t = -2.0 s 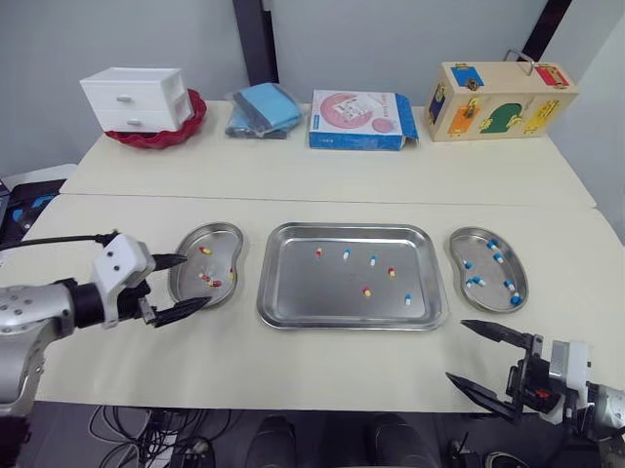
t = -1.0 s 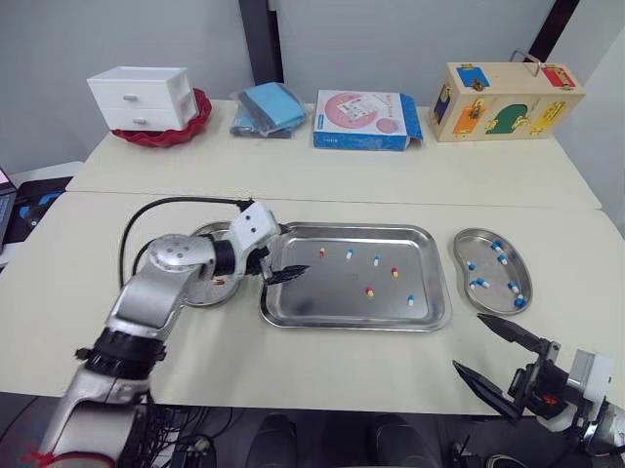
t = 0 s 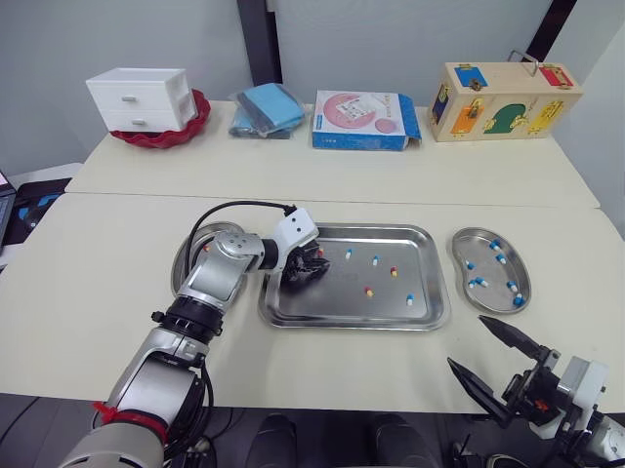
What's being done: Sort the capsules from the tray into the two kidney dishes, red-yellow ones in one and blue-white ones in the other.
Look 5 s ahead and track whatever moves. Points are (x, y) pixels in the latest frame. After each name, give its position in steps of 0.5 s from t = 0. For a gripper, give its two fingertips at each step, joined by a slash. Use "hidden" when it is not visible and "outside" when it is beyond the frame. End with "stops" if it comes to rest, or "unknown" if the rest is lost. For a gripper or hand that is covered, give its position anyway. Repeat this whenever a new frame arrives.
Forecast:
red-yellow capsule: (320, 253) (321, 253) (280, 252) (239, 251) (204, 252) (196, 257) (189, 261) stops
left gripper: (319, 246)/(330, 262) (321, 250)/(324, 256) (280, 250)/(283, 256) (238, 250)/(241, 255) (204, 249)/(209, 255) (197, 247)/(213, 257) (189, 246)/(214, 261) (174, 251)/(207, 272) (143, 262)/(180, 288) (85, 285)/(123, 312) (144, 293)/(179, 326)
right gripper: (478, 316)/(447, 357) (478, 315)/(446, 355) (466, 315)/(441, 359) (455, 314)/(435, 363) (446, 314)/(431, 366) (446, 315)/(431, 366) (451, 315)/(435, 365) (470, 316)/(454, 362) (508, 315)/(489, 354) (574, 310)/(551, 340) (500, 283)/(479, 317)

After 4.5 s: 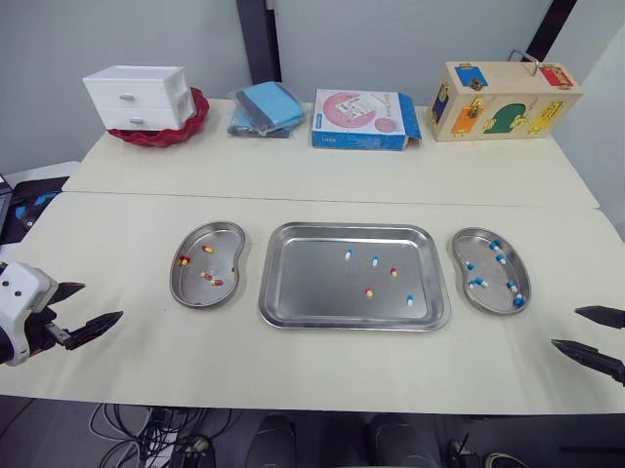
blue-white capsule: (348, 254) (348, 254) (348, 254) (348, 254) hidden hidden hidden hidden (498, 260) stops
left gripper: (85, 285)/(123, 312) (144, 293)/(179, 326) (202, 302)/(235, 340) (223, 309)/(260, 349) (231, 311)/(271, 351) (231, 312)/(273, 350) (232, 309)/(274, 348) (257, 312)/(292, 362) (282, 314)/(310, 375) stops
right gripper: (574, 310)/(551, 340) (500, 283)/(479, 317) (426, 255)/(407, 294) (369, 251)/(354, 278) (343, 247)/(332, 270) (338, 246)/(331, 266) (337, 251)/(336, 257) (418, 255)/(416, 261) (500, 259)/(497, 265) (501, 259)/(498, 265) (508, 254)/(491, 269)

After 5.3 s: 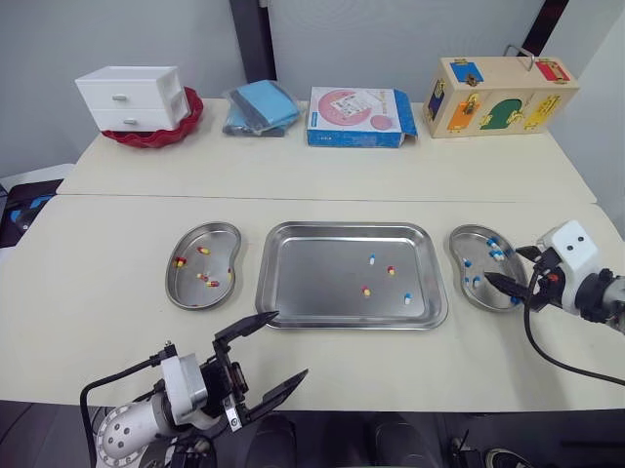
red-yellow capsule: (366, 291) (370, 292) (366, 292) (367, 292) (368, 292) (370, 292) (369, 291) (369, 291) (364, 286) (357, 277) (349, 269)
left gripper: (279, 312)/(308, 370) (243, 292)/(274, 334) (94, 302)/(132, 331) (150, 286)/(179, 320) (206, 269)/(226, 309) (309, 255)/(323, 296) (363, 255)/(373, 297) (369, 266)/(376, 304) (365, 268)/(370, 297) (357, 266)/(361, 284) (350, 264)/(352, 271)
right gripper: (515, 250)/(483, 273) (519, 263)/(491, 292) (551, 308)/(532, 345) (522, 318)/(505, 358) (493, 328)/(478, 371) (470, 324)/(449, 366) (461, 324)/(436, 364) (463, 327)/(437, 367) stops

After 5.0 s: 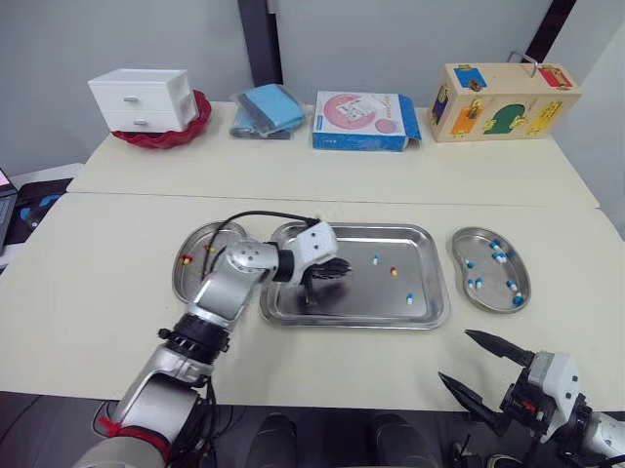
red-yellow capsule: (349, 269) (248, 256) (200, 254) (196, 256) hidden hidden hidden (198, 280) stops
left gripper: (350, 264)/(352, 271) (248, 252)/(250, 258) (199, 251)/(202, 256) (195, 253)/(197, 257) (190, 250)/(207, 260) (184, 245)/(219, 265) (143, 261)/(182, 284) (90, 288)/(130, 314) (130, 292)/(169, 321) (227, 319)/(261, 363) (232, 327)/(268, 374)
right gripper: (465, 331)/(437, 371) (447, 333)/(432, 384) (438, 328)/(429, 383) (437, 322)/(427, 375) (437, 319)/(426, 370) (439, 315)/(428, 366) (491, 314)/(476, 357) (553, 307)/(534, 342) (519, 282)/(501, 317) (408, 246)/(388, 276) (373, 243)/(359, 267)

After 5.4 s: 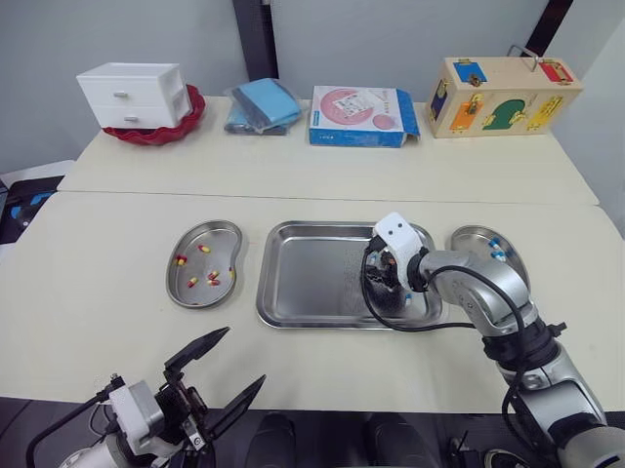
blue-white capsule: (373, 259) (367, 255) (401, 235) (494, 260) (497, 269) (490, 277) (489, 277) (488, 278) (491, 279) (494, 280) (497, 282)
left gripper: (229, 328)/(266, 374) (227, 325)/(264, 371) (244, 324)/(274, 378) (276, 325)/(298, 387) (278, 318)/(300, 379) (242, 310)/(269, 365) (151, 303)/(187, 344) (61, 295)/(106, 323) (82, 283)/(123, 311) (182, 256)/(209, 291) (303, 239)/(318, 280)
right gripper: (371, 249)/(365, 270) (369, 252)/(366, 259) (406, 235)/(403, 241) (497, 261)/(494, 267) (509, 262)/(493, 274) (523, 265)/(490, 289) (535, 282)/(510, 311) (547, 298)/(530, 333) (536, 303)/(519, 339) (496, 309)/(475, 349) (479, 319)/(454, 359)

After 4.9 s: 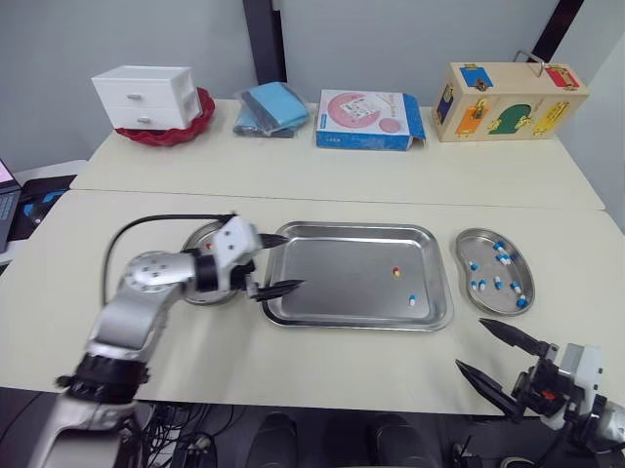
red-yellow capsule: (396, 272) (394, 271) (394, 271) (394, 271) (394, 270) (383, 258) (268, 227) (238, 235) (214, 241) (211, 241) (207, 242)
left gripper: (289, 240)/(305, 281) (360, 235)/(369, 278) (395, 246)/(400, 288) (399, 253)/(406, 292) (399, 265)/(402, 277) (388, 254)/(391, 265) (270, 223)/(275, 231) (237, 230)/(244, 235) (200, 240)/(212, 245) (146, 265)/(170, 276) (93, 289)/(129, 307)
right gripper: (478, 319)/(455, 360) (479, 321)/(448, 357) (479, 318)/(445, 353) (481, 322)/(443, 354) (481, 320)/(442, 352) (473, 320)/(436, 357) (456, 328)/(437, 379) (453, 319)/(437, 371) (460, 314)/(445, 363) (502, 319)/(485, 360) (545, 324)/(525, 357)

